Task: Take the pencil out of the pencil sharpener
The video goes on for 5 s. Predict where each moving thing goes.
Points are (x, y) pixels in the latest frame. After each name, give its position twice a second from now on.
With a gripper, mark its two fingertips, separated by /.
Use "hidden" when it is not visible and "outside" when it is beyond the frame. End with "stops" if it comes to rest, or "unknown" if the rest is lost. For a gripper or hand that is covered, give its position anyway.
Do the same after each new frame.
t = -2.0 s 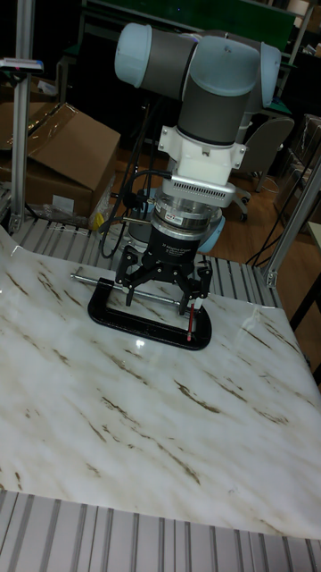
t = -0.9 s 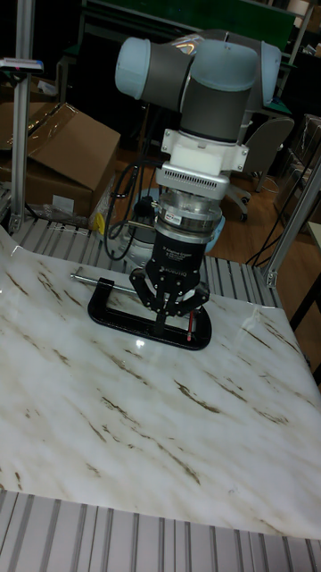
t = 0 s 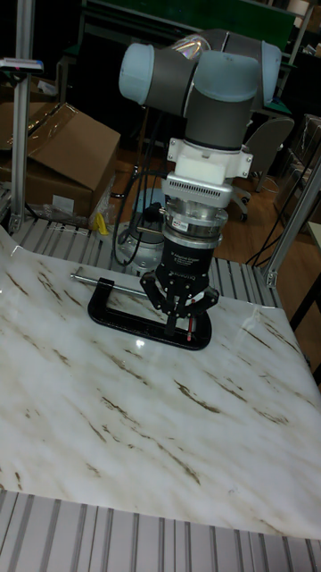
black two-finger gripper: (167, 335)/(171, 336) (177, 326)/(181, 328) (185, 310)/(189, 311) (187, 303)/(191, 304) (189, 298)/(193, 299) (189, 298)/(193, 299) (189, 298)/(193, 299) (190, 298)/(194, 299) (186, 305)/(191, 306) (183, 312)/(187, 313) (180, 316)/(185, 317)

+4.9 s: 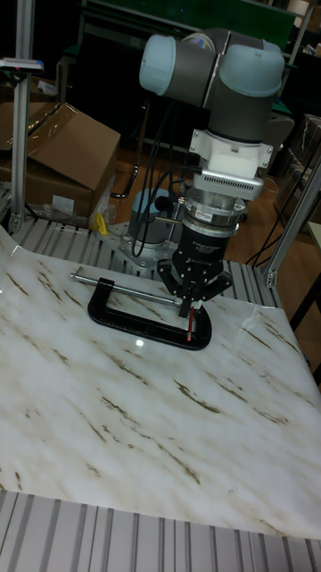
black two-finger gripper: (181, 316)/(186, 317) (176, 315)/(181, 316) (175, 315)/(179, 316) (174, 315)/(178, 316) (174, 312)/(179, 313) (176, 307)/(180, 309) (178, 326)/(184, 327) (181, 350)/(187, 351) (184, 374)/(191, 375) (180, 380)/(187, 381) (179, 374)/(187, 375)

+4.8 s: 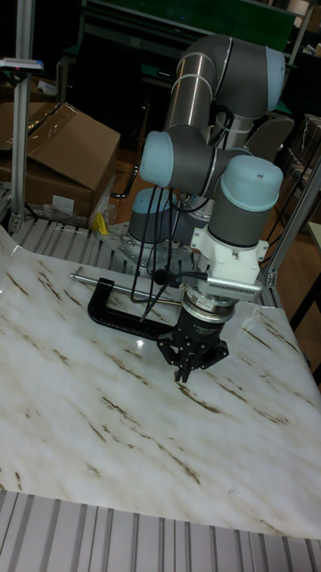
black two-finger gripper: (177, 380)/(184, 382) (183, 363)/(191, 365) (188, 345)/(197, 346) (189, 336)/(198, 338) (188, 334)/(197, 336) (187, 332)/(196, 334) (186, 332)/(195, 334) (186, 333)/(195, 334) (186, 333)/(194, 335) (187, 334)/(193, 336) (187, 335)/(193, 336)

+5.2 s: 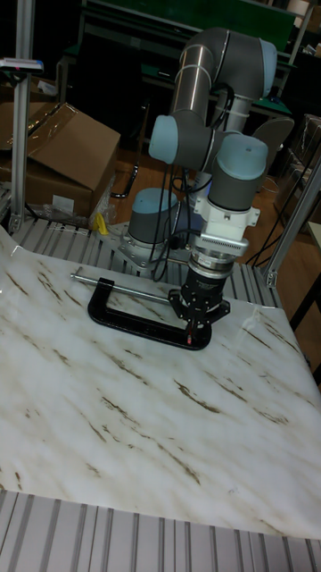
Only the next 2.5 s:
red pencil with eraser: (192, 319) (186, 325) (181, 331) (174, 337) (165, 344) (158, 367)
black two-finger gripper: (188, 336)/(193, 337) (183, 343)/(189, 344) (179, 350)/(185, 351) (173, 357)/(179, 358) (165, 363)/(171, 364) (156, 359)/(168, 361)

